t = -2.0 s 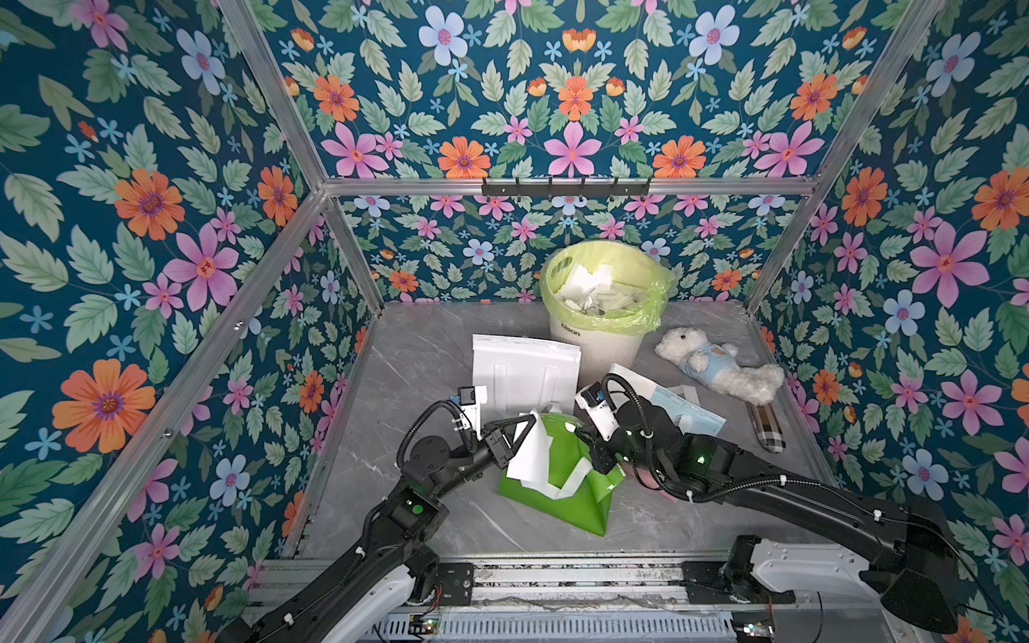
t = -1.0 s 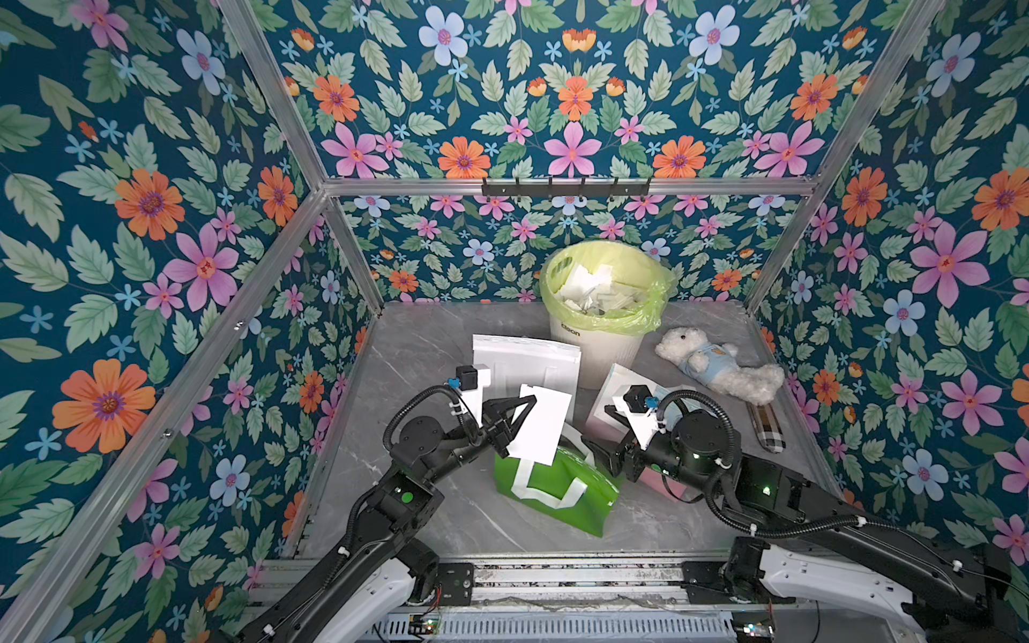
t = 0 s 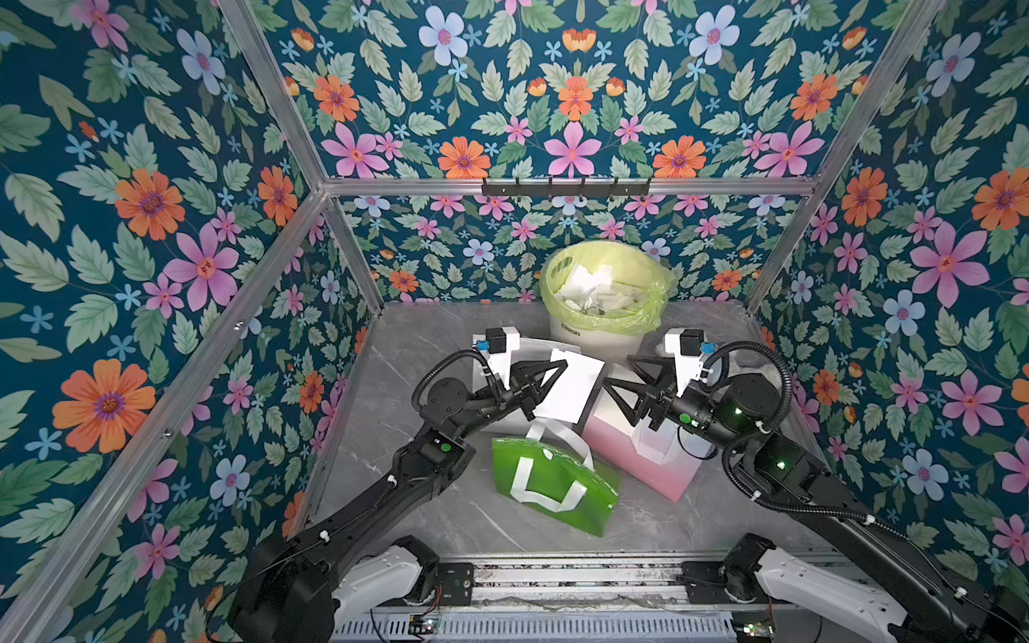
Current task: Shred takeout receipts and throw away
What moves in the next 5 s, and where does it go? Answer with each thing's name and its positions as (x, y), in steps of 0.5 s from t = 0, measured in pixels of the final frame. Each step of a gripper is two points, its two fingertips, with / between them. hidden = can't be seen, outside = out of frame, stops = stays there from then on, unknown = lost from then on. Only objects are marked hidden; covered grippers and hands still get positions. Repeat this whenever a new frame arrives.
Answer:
white paper receipt: (571, 387) (575, 396) (580, 397) (584, 397) (587, 395) (590, 392) (592, 392) (597, 408) (596, 409) (595, 413) (599, 418)
robot's left gripper: (567, 363)/(567, 363) (576, 372)/(576, 372) (579, 372)/(580, 373) (577, 371)/(580, 378) (573, 382)/(577, 389) (573, 391)/(574, 394) (574, 393)/(574, 394) (583, 410)/(583, 411) (584, 411)/(584, 412) (583, 414)/(583, 414) (585, 422)/(585, 423)
robot's right gripper: (604, 380)/(626, 360) (595, 371)/(604, 356) (591, 368)/(592, 367) (596, 369)/(597, 368) (601, 366)/(601, 365) (606, 363)/(606, 362) (602, 384)/(612, 367) (597, 409)/(611, 365) (584, 405)/(586, 378) (586, 403)/(589, 383) (589, 416)/(592, 382)

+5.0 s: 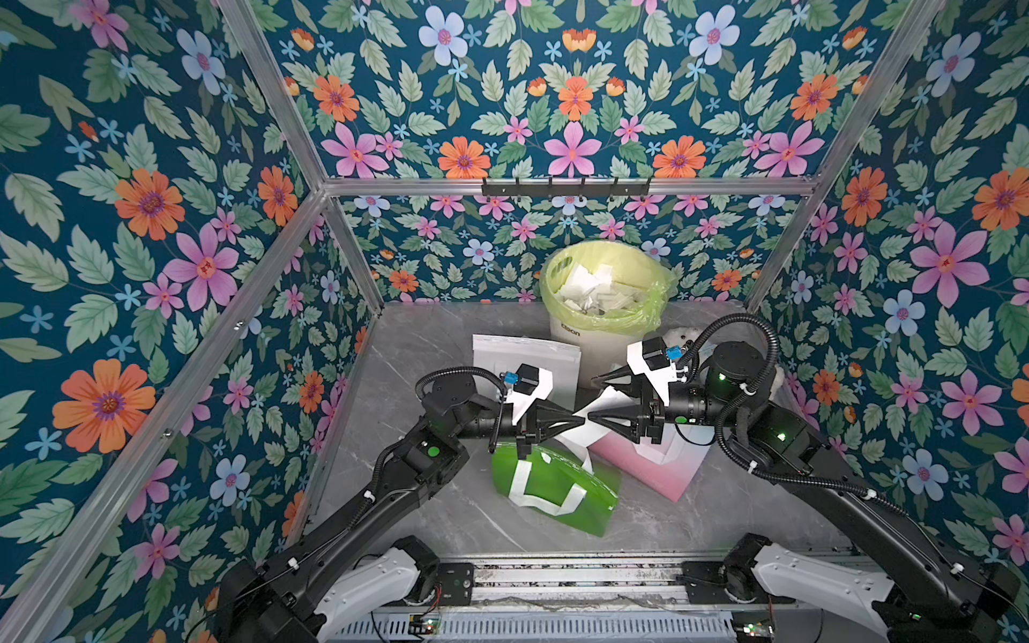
white paper receipt: (598, 416) (600, 426) (598, 424) (595, 418) (593, 397) (592, 349) (616, 365) (614, 360) (606, 351) stops
robot's left gripper: (585, 421)/(585, 422) (586, 424)/(586, 424) (587, 421)/(587, 422) (586, 416)/(586, 417) (570, 383)/(570, 384) (552, 364)/(553, 365) (555, 342)/(556, 342) (585, 341)/(585, 341) stops
robot's right gripper: (589, 415)/(592, 383) (592, 425)/(596, 383) (584, 416)/(583, 395) (579, 406)/(579, 402) (567, 363)/(568, 362) (603, 318)/(605, 318) (628, 328)/(629, 327) (616, 316)/(616, 315) (614, 306)/(615, 305) stops

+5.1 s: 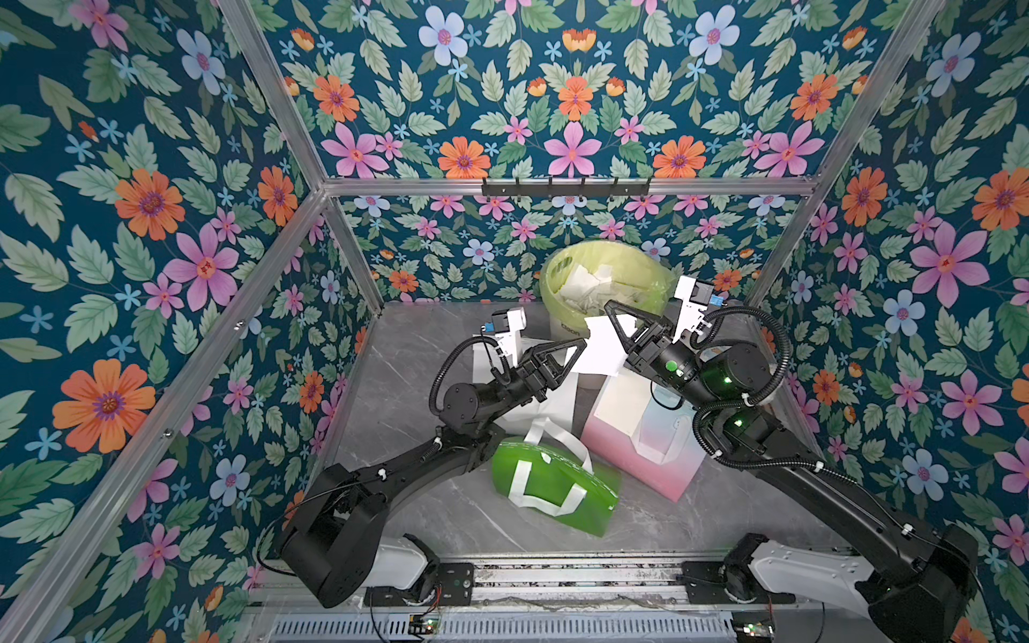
white paper receipt: (601, 346) (601, 346) (600, 346) (601, 350) (599, 357) (598, 368) (603, 378) (604, 387) (602, 392) (598, 383) (595, 362)
robot's left gripper: (584, 341)/(584, 342) (585, 340)/(584, 342) (586, 339)/(586, 341) (588, 345)/(588, 345) (586, 349)/(586, 350) (587, 365)/(587, 365) (592, 374)/(593, 375) (595, 381)/(595, 381) (598, 383)/(598, 384) (598, 377)/(598, 378) (585, 356)/(586, 357)
robot's right gripper: (607, 304)/(608, 304) (605, 304)/(606, 304) (602, 301)/(602, 301) (605, 304)/(605, 304) (622, 341)/(644, 323) (618, 372)/(648, 338) (601, 376)/(622, 338) (596, 362)/(616, 332) (592, 372)/(605, 344) (593, 363)/(593, 362) (590, 322)/(591, 322)

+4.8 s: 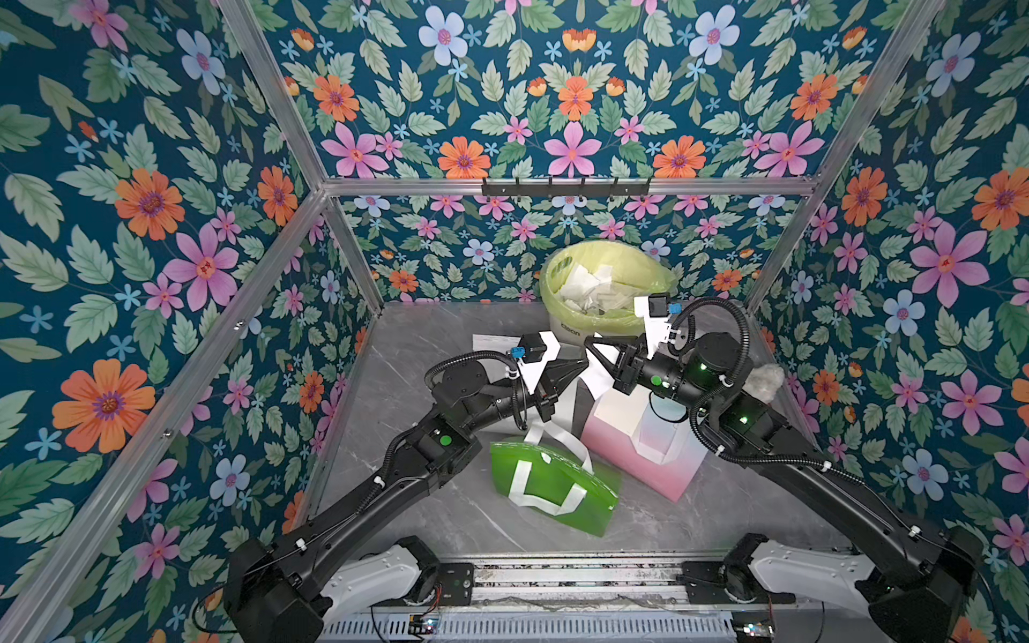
white paper receipt: (597, 371) (591, 344) (590, 285) (595, 268) (598, 272) (597, 275) (596, 280) (594, 282) (589, 285) stops
robot's left gripper: (590, 365)/(590, 365) (578, 337)/(578, 338) (583, 258)/(584, 258) (593, 248)/(594, 248) (587, 246)/(602, 251) (588, 250)/(600, 254) (585, 253)/(604, 261) (564, 244)/(596, 253) (548, 258)/(580, 266) (536, 286)/(565, 294) (539, 312)/(567, 320)
robot's right gripper: (586, 341)/(586, 341) (626, 305)/(627, 305) (624, 259)/(625, 258) (614, 248)/(616, 248) (614, 246)/(616, 246) (616, 248)/(617, 248) (617, 247)/(619, 247) (614, 246)/(616, 246) (595, 247)/(616, 246) (603, 245)/(630, 241) (637, 311)/(668, 300)

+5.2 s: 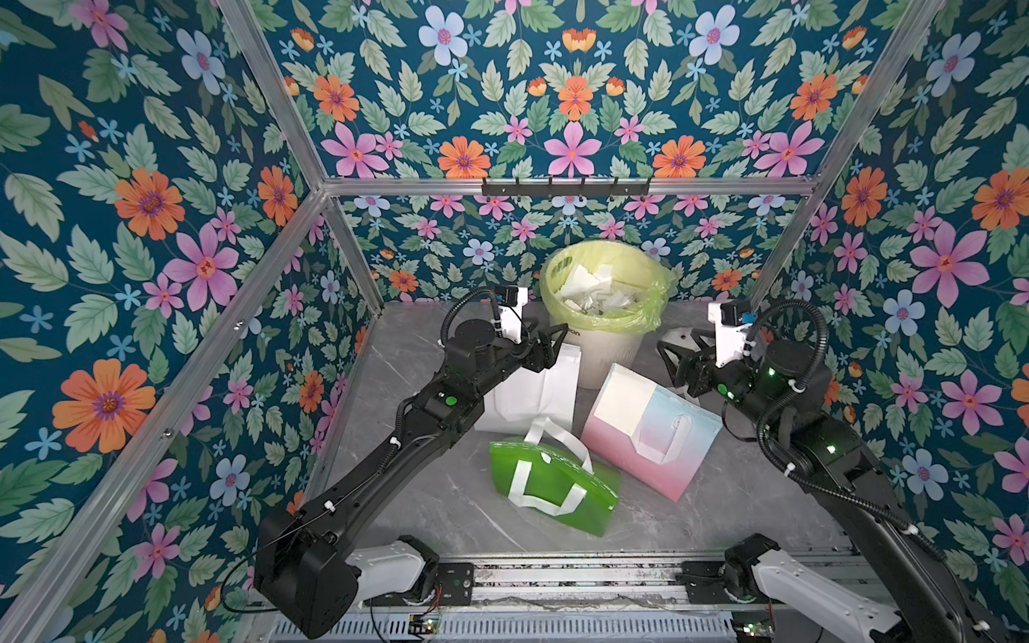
white paper receipt: (624, 397) (624, 397) (624, 397) (624, 400) (627, 397) (635, 387) (652, 378) (665, 377) (677, 360) stops
pink and blue gradient bag: (651, 431) (651, 431) (651, 431) (650, 433) (650, 432) (651, 429) (657, 424) (666, 420) (672, 406) stops
robot's left gripper: (541, 320)/(568, 328) (547, 341)/(572, 347) (553, 352)/(577, 357) (565, 354)/(589, 359) (573, 354)/(596, 360) (578, 355)/(601, 361) (585, 356)/(608, 362) (595, 357)/(617, 362) (612, 361)/(632, 364) (638, 367)/(657, 371) (649, 371)/(667, 371)
robot's right gripper: (658, 343)/(690, 333) (666, 394)/(705, 386) (656, 396)/(692, 387) (660, 404)/(684, 399) (662, 406)/(682, 402) (670, 407)/(680, 405) (677, 407)/(679, 407) (686, 409)/(688, 408) (693, 399)/(695, 400) stops

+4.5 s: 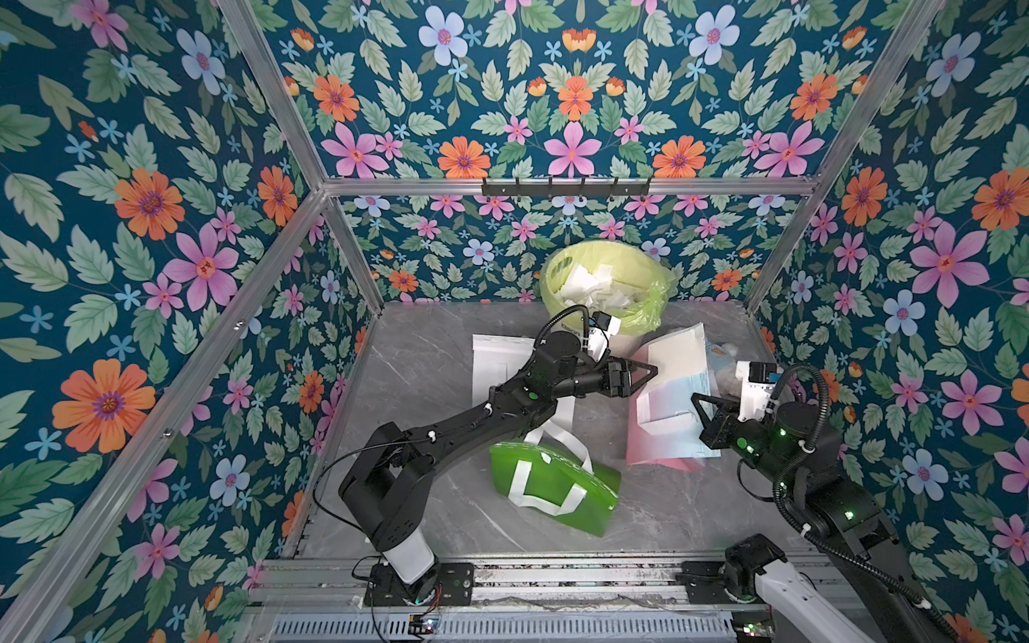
white paper receipt: (677, 355) (679, 355) (681, 355) (680, 354) (679, 353) (687, 335) (687, 329) (662, 337) (634, 344) (606, 345) (587, 343)
pink and blue gradient bag: (670, 403) (673, 405) (675, 406) (674, 409) (674, 413) (678, 428) stops
robot's left gripper: (637, 366)/(657, 371) (648, 371)/(666, 371) (655, 365)/(669, 363) (665, 362)/(676, 360) (674, 354)/(677, 354) (678, 340)/(678, 340) (677, 334)/(677, 334) (648, 340)/(649, 340) (624, 350)/(625, 351) (603, 357)/(603, 357) (572, 350)/(572, 350)
robot's right gripper: (692, 396)/(694, 396) (690, 398)/(692, 398) (696, 400)/(698, 400) (696, 401)/(697, 401) (695, 404)/(696, 404) (699, 409)/(701, 410) (696, 418)/(697, 418) (686, 414)/(688, 414) (676, 414)/(698, 410) (675, 399)/(709, 391) (655, 356)/(675, 352)

